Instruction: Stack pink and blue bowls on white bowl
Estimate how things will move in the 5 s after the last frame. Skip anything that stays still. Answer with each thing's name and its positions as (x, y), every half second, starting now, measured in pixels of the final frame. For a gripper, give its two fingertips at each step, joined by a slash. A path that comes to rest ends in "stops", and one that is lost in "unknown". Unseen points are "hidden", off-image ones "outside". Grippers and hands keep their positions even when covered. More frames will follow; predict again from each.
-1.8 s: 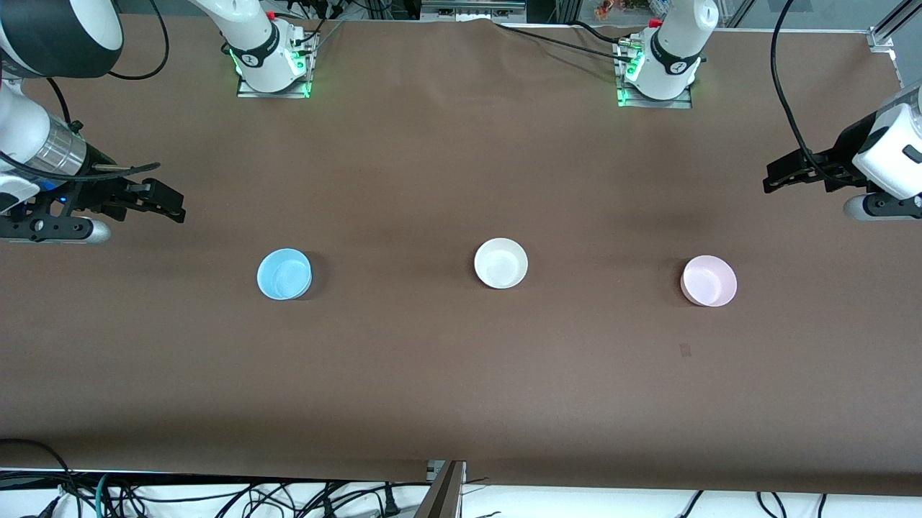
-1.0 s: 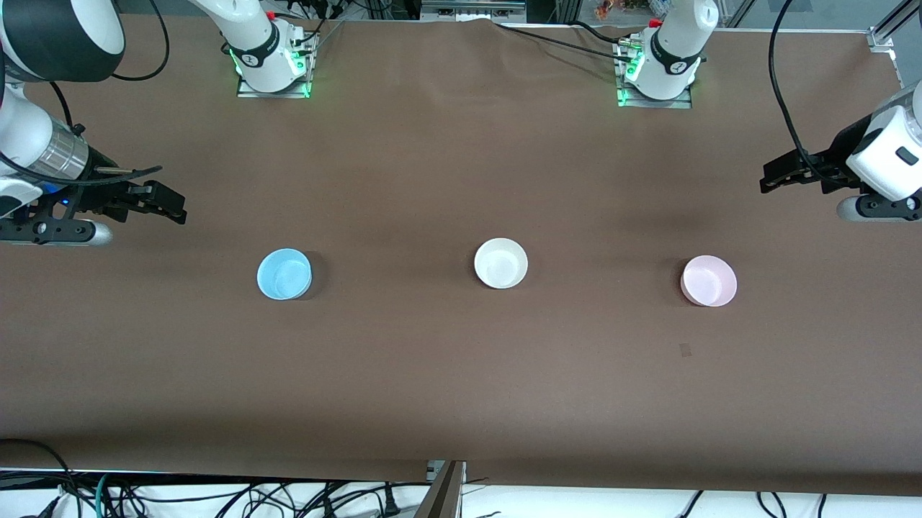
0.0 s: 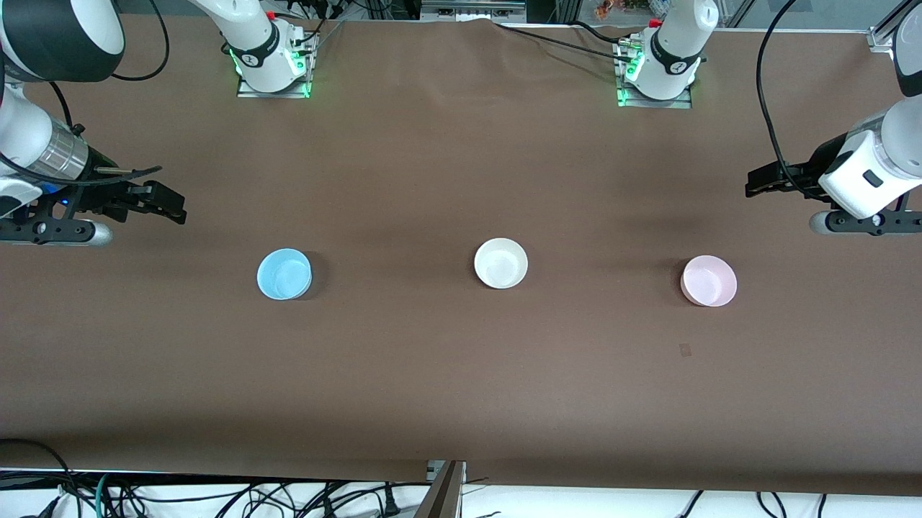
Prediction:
pink bowl: (709, 281) (709, 281) (709, 281) (709, 281) (709, 281) (709, 281) (710, 281) (709, 281) (671, 273) (576, 262) (513, 255)
robot's left gripper: (748, 191)/(802, 192) (741, 199)/(794, 200) (764, 219)/(810, 231) (748, 236)/(791, 249) (727, 255)/(766, 266) (722, 273)/(760, 282) (720, 285)/(742, 290) (730, 291)/(732, 291) (694, 284)/(695, 285) (584, 269)/(585, 269) (534, 265)/(535, 266)
robot's right gripper: (128, 217)/(181, 219) (128, 217)/(181, 219) (127, 217)/(181, 219) (123, 219)/(177, 220) (121, 220)/(176, 221) (126, 219)/(178, 220) (119, 214)/(171, 216) (93, 213)/(144, 219) (105, 206)/(156, 212) (114, 189)/(166, 193) (118, 199)/(169, 203)

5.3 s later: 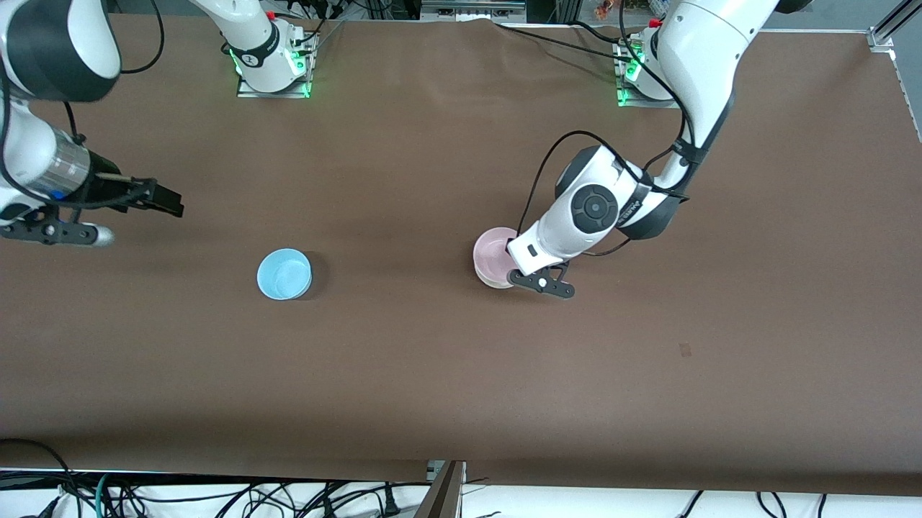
blue bowl: (284, 273) (284, 273) (284, 273) (284, 273) (284, 273) (284, 273) (286, 273) (296, 273) (306, 272) (357, 265) (455, 251)
robot's left gripper: (522, 261)/(523, 261) (519, 259)/(520, 259) (522, 261)/(523, 261) (524, 263)/(525, 263) (523, 265)/(524, 266) (522, 265)/(523, 266) (513, 262)/(529, 267) (517, 254)/(557, 264) (594, 234)/(642, 242) (680, 233)/(733, 231) (717, 222)/(773, 228)
robot's right gripper: (131, 209)/(181, 212) (163, 225)/(208, 230) (168, 240)/(213, 241) (221, 281)/(261, 281) (236, 275)/(273, 275) (247, 271)/(266, 271) (257, 270)/(264, 270) (256, 270)/(257, 270) (257, 271)/(258, 272) (327, 255)/(328, 256) (443, 245)/(444, 245)

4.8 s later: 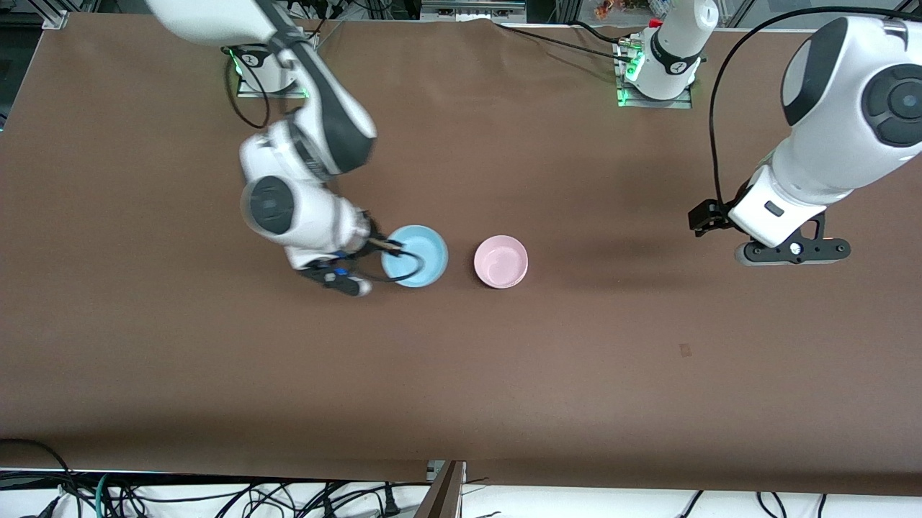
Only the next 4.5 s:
blue bowl: (415, 256) (496, 246) (496, 257) stops
robot's left gripper: (698, 230)/(753, 229) (733, 209)/(788, 217) (724, 195)/(777, 203) stops
robot's right gripper: (386, 246)/(387, 246) (472, 236)/(472, 236) (471, 246)/(472, 246) (479, 249)/(480, 249) (480, 249)/(481, 249) (479, 250)/(480, 250) (469, 244)/(495, 256) (388, 223)/(431, 237) (250, 174)/(302, 180) (213, 173)/(263, 180)

